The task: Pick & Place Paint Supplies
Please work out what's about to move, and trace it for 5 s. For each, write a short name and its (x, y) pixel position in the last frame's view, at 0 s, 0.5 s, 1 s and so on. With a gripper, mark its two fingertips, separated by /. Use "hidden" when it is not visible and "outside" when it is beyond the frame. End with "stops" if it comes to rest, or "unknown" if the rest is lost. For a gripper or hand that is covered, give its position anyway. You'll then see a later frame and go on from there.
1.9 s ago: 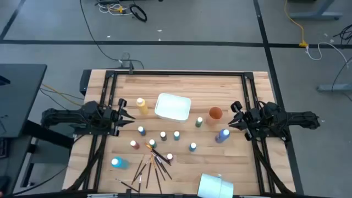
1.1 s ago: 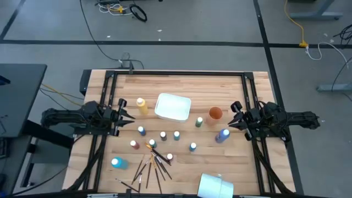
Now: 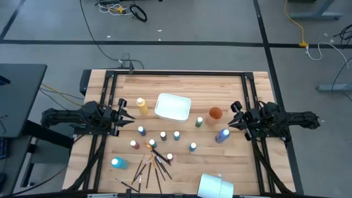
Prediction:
robot's left gripper: (136, 119)/(135, 122) (136, 119)/(135, 122) (136, 119)/(135, 122) (136, 119)/(135, 122) (136, 119)/(135, 122) (136, 119)/(135, 122) (135, 116)/(135, 119) (134, 99)/(135, 105) (139, 91)/(143, 98) stops
robot's right gripper: (229, 125)/(228, 124) (229, 125)/(228, 124) (229, 125)/(228, 124) (229, 125)/(228, 124) (229, 125)/(228, 124) (229, 123)/(228, 121) (232, 101)/(232, 100) (227, 110)/(227, 105) (228, 117)/(227, 110) stops

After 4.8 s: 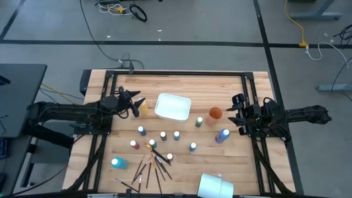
large yellow paint bottle: (142, 106) (142, 106) (143, 105) (147, 100) (154, 97) (158, 98) (162, 99) stops
robot's left gripper: (141, 92)/(145, 98) (142, 94)/(146, 101) (142, 97)/(145, 102) (143, 87)/(145, 91) (158, 90)/(160, 95) (164, 91)/(166, 95) (166, 91)/(168, 94) (165, 89)/(168, 94) (163, 85)/(167, 91) (157, 82)/(160, 88) (157, 82)/(161, 89)
robot's right gripper: (228, 117)/(226, 110) (228, 117)/(226, 110) (228, 117)/(226, 110) (228, 117)/(226, 110) (229, 117)/(227, 109) (229, 117)/(227, 109) (229, 117)/(227, 109) (229, 118)/(227, 111) (227, 129)/(223, 122) (226, 141)/(221, 134) (223, 138)/(218, 131)

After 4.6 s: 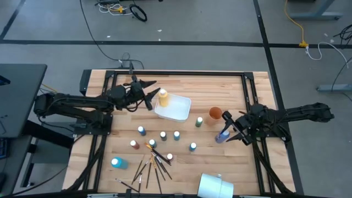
large blue paint bottle: (222, 136) (222, 136) (222, 136) (218, 131) (208, 117) (197, 103) (184, 99) (173, 97) stops
robot's left gripper: (157, 82)/(161, 88) (157, 82)/(161, 89) (157, 82)/(161, 89) (152, 81)/(155, 89) (145, 82)/(148, 89) (145, 82)/(149, 89) (145, 82)/(149, 89) (145, 82)/(149, 89) (146, 82)/(149, 90) (146, 82)/(149, 90) (148, 95)/(148, 104)
robot's right gripper: (226, 141)/(220, 134) (223, 138)/(218, 131) (221, 139)/(217, 133) (221, 137)/(219, 133) (231, 113)/(230, 108) (203, 97)/(204, 93) (170, 90)/(171, 87) (166, 89)/(168, 86) (165, 91)/(167, 88) (165, 90)/(167, 87) (162, 92)/(165, 86)

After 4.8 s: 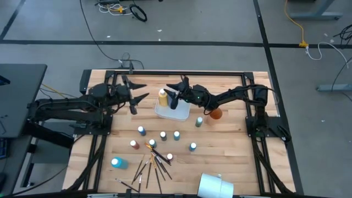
large turquoise paint bottle: (120, 163) (120, 163) (120, 163) (120, 163) (120, 163) (122, 162) (128, 158) (145, 127) (155, 110) (160, 109) (162, 106)
robot's left gripper: (148, 86)/(150, 94) (136, 124)/(130, 131) (116, 149)/(107, 151) (116, 161)/(106, 162) (121, 165)/(112, 167) (123, 165)/(117, 166) (125, 159)/(119, 162) (144, 124)/(141, 129) (156, 108)/(155, 114) (164, 104)/(164, 109) (165, 101)/(165, 106)
robot's right gripper: (164, 89)/(166, 85) (161, 99)/(162, 93) (160, 105)/(161, 98) (160, 105)/(161, 98) (160, 106)/(161, 99) (160, 106)/(161, 99) (160, 106)/(161, 99) (159, 108)/(160, 101) (160, 104)/(161, 97) (171, 91)/(174, 84) (172, 93)/(175, 86)

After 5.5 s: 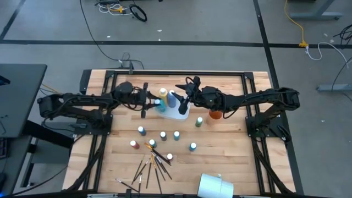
small green paint bottle: (199, 122) (199, 122) (199, 122) (199, 122) (199, 122) (199, 122) (199, 122) (199, 122) (199, 122) (196, 121) (184, 116)
robot's left gripper: (161, 99)/(161, 104) (159, 96)/(160, 100) (157, 91)/(159, 96) (158, 93)/(159, 98) (158, 94)/(159, 100) (158, 93)/(159, 99) (158, 90)/(160, 98) (157, 86)/(160, 94) stops
robot's right gripper: (172, 93)/(175, 86) (171, 92)/(175, 85) (170, 96)/(173, 89) (170, 96)/(173, 89) (170, 96)/(173, 89) (170, 99)/(172, 92) (174, 121)/(173, 113) (193, 127)/(192, 120) (198, 123)/(197, 116) (199, 122)/(198, 118) (186, 114)/(185, 110)

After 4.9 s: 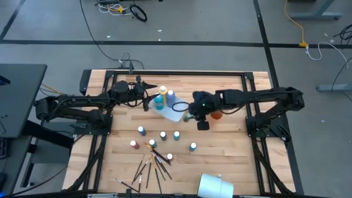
small green paint bottle: (188, 117) (169, 114) hidden hidden hidden hidden hidden (163, 102) stops
robot's left gripper: (158, 86)/(160, 94) (158, 86)/(160, 94) (158, 87)/(160, 94) (157, 88)/(159, 95) (158, 89)/(160, 97) (158, 90)/(160, 98) (159, 96)/(160, 104) (160, 105)/(159, 112) (149, 116)/(147, 124) (146, 126)/(142, 134) (146, 126)/(142, 134)
robot's right gripper: (189, 117)/(189, 113) (172, 114)/(170, 110) (165, 109)/(164, 105) (164, 105)/(163, 101) (163, 104)/(162, 97) (164, 100)/(163, 94) (163, 102)/(162, 96) (165, 103)/(165, 96) (175, 115)/(174, 109) (175, 131)/(174, 125) (172, 139)/(170, 132)

